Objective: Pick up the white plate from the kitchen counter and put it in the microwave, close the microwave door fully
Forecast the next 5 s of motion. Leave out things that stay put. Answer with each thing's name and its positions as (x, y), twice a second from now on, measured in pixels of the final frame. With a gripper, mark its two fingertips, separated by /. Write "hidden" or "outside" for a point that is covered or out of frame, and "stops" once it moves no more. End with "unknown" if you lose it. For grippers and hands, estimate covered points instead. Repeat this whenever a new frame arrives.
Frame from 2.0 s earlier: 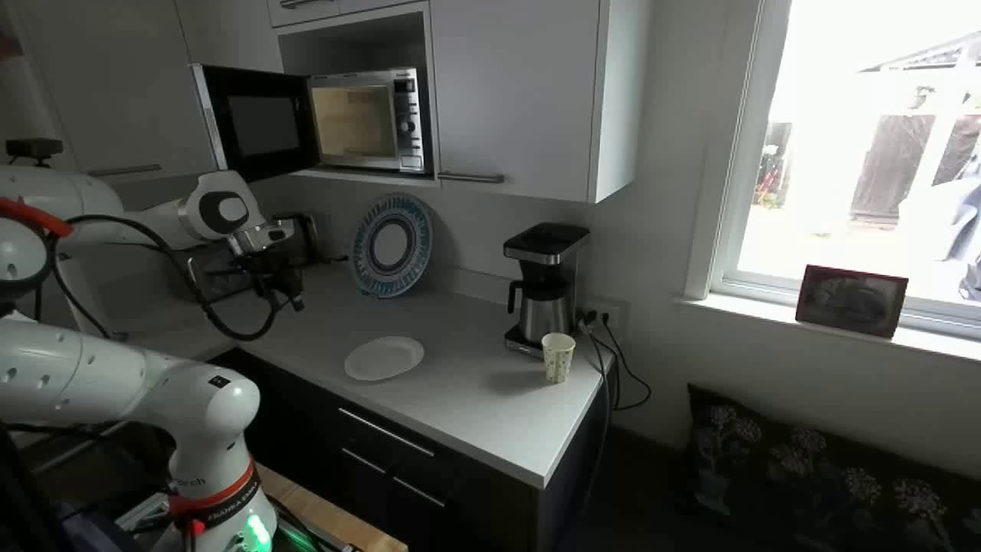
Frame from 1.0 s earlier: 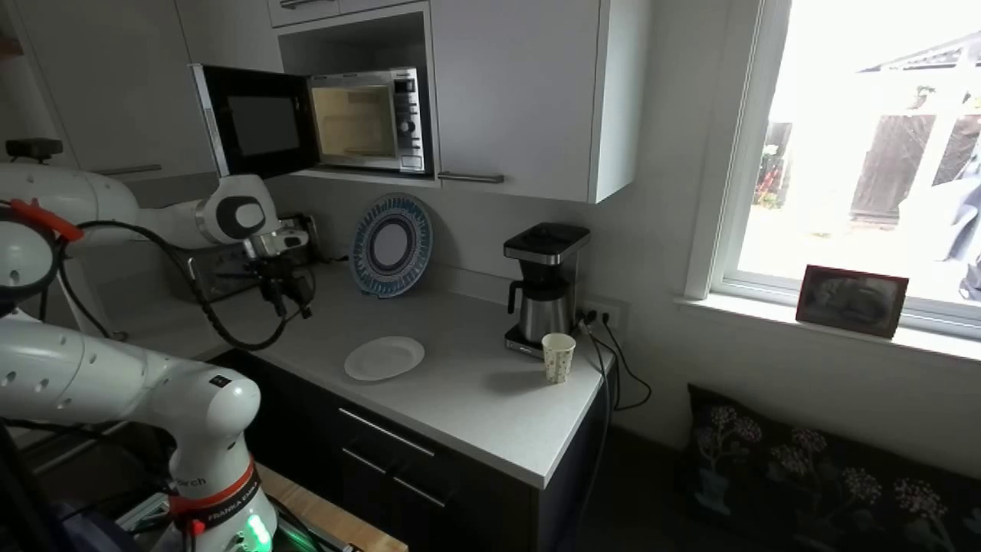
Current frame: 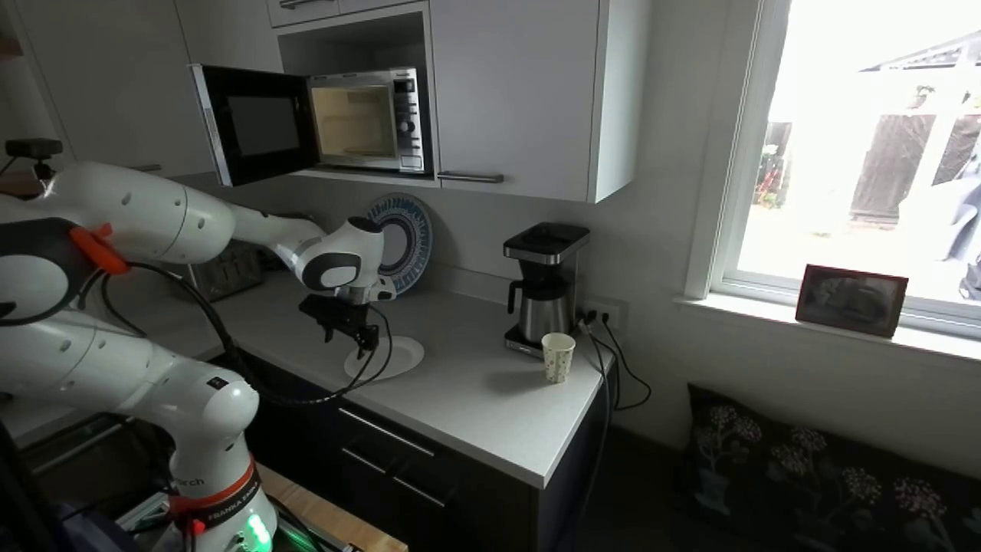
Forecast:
white plate: (383, 357) (383, 357) (383, 357) (383, 357) (383, 357) (383, 357) (383, 357) (383, 357) (382, 357) (379, 350) (378, 329)
gripper: (361, 358)/(331, 343) (361, 358)/(331, 343) (373, 357)/(347, 339) (379, 381)/(358, 358) (391, 394)/(371, 369) (402, 391)/(385, 364) (410, 383)/(396, 355) (408, 373)/(401, 360) (405, 368)/(404, 367) (404, 355)/(404, 355) (403, 321)/(403, 320)

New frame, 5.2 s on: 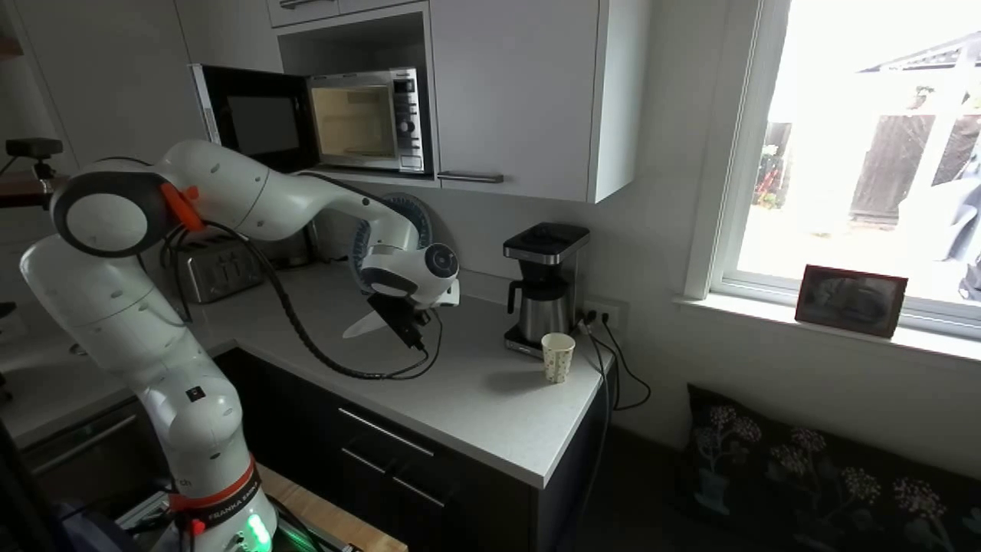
white plate: (377, 319) (389, 305) (395, 270) (391, 225) (385, 207) (371, 191) (334, 156) (320, 149) stops
gripper: (403, 316)/(403, 316) (406, 315)/(406, 315) (420, 262)/(420, 262) (409, 203)/(408, 203) (408, 201)/(407, 201) (400, 173)/(399, 173) (367, 134)/(367, 134) (356, 139)/(356, 138) stops

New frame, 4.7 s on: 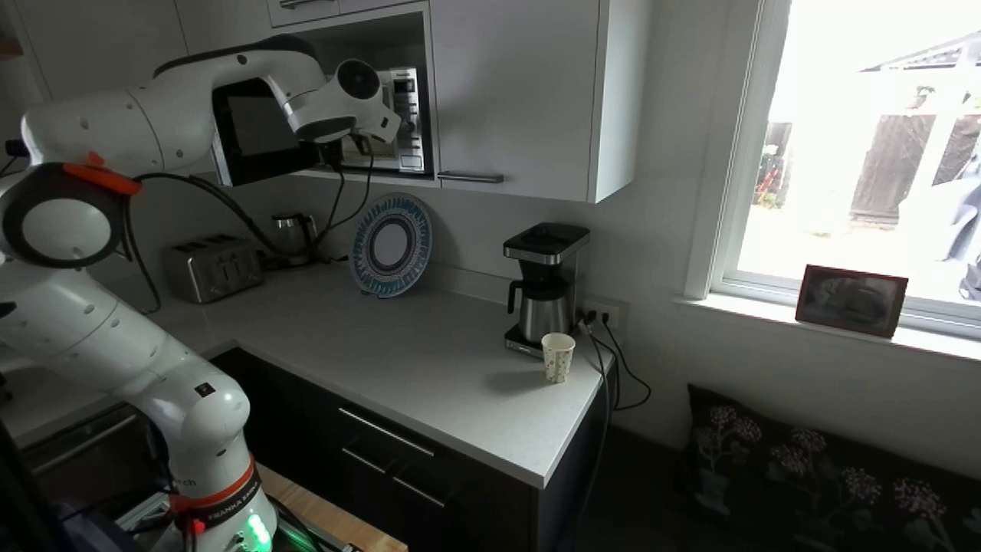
white plate: (322, 147) (329, 147) (337, 149) (339, 149) (341, 149) (344, 150) (347, 150) stops
gripper: (358, 142)/(357, 141) (359, 142)/(359, 141) (365, 147)/(365, 146) (365, 146)/(365, 146) (363, 146)/(363, 146) (365, 147)/(365, 147) (372, 150)/(372, 150) (376, 146)/(376, 146) (376, 151)/(375, 140) stops

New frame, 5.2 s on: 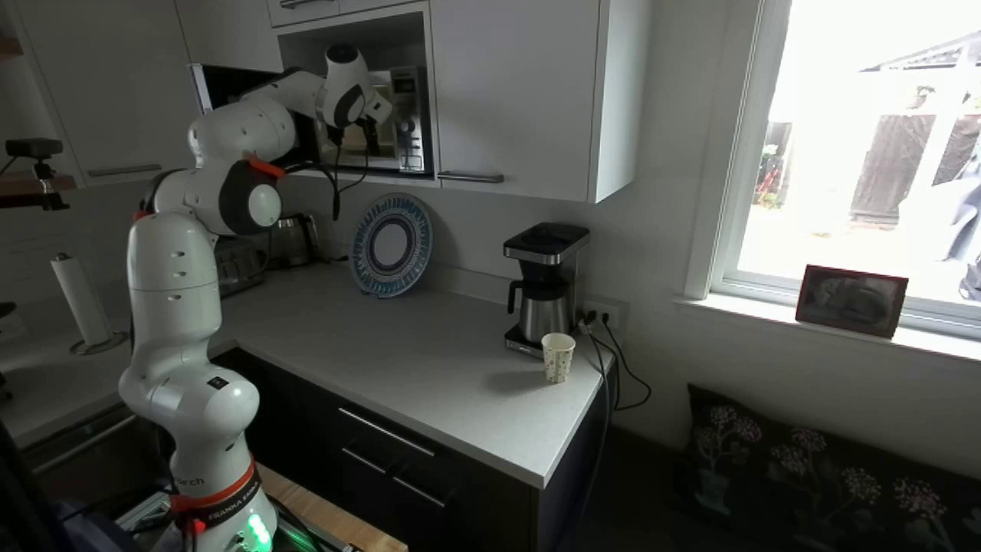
gripper: (379, 154)/(374, 130) (381, 151)/(374, 128) (367, 151)/(362, 128) (359, 163)/(354, 143) (355, 141)/(339, 124) (351, 122)/(329, 106) (327, 84)/(296, 73) (295, 73)/(258, 66) (283, 78)/(245, 76) (260, 66)/(221, 75) (240, 69)/(202, 83)

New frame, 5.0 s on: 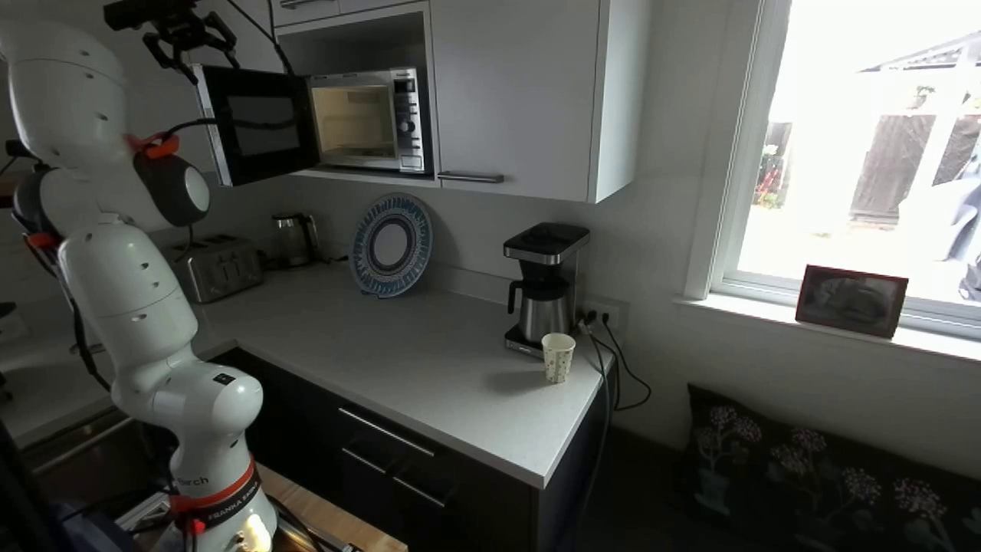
microwave door: (258, 123) (258, 123) (258, 123) (258, 123) (258, 123) (258, 123) (258, 123) (262, 123) (269, 123) (276, 123) (284, 123)
gripper: (240, 69)/(202, 83) (237, 74)/(199, 88) (226, 84)/(188, 99) (228, 75)/(198, 98) (228, 71)/(200, 94) (223, 70)/(196, 93) (218, 67)/(191, 87) (231, 82)/(204, 102) (240, 76)/(220, 104) (247, 65)/(234, 98) (257, 49)/(251, 84)

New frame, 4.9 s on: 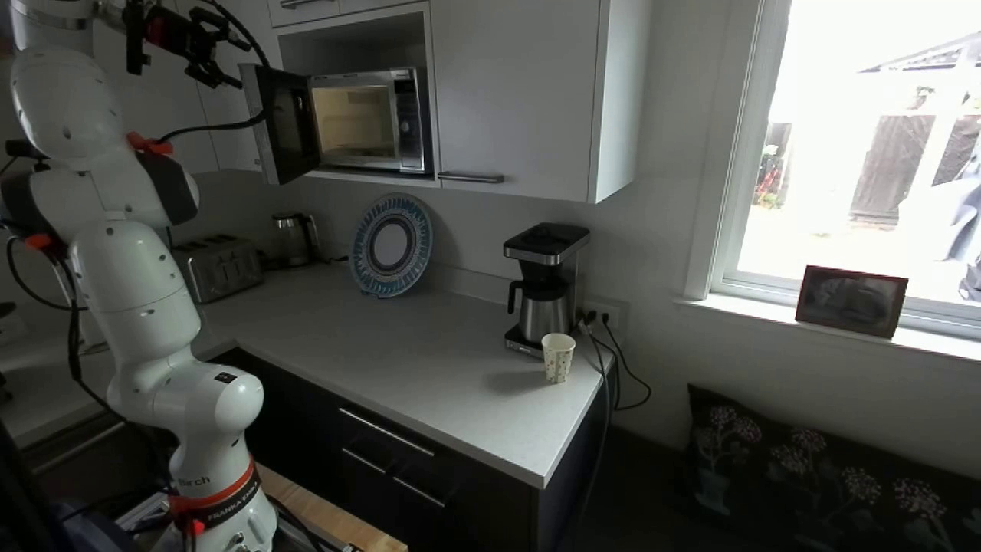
microwave door: (284, 123) (285, 123) (293, 123) (306, 122) (316, 121) (316, 121) (322, 121) (332, 121) (342, 121) stops
gripper: (253, 49)/(247, 84) (258, 50)/(253, 84) (276, 42)/(271, 73) (302, 59)/(297, 84) (312, 68)/(311, 90) (313, 69)/(312, 90) (321, 76)/(317, 93) (340, 95)/(336, 102) (363, 108)/(363, 108) (364, 108)/(364, 109) (376, 104)/(376, 105)

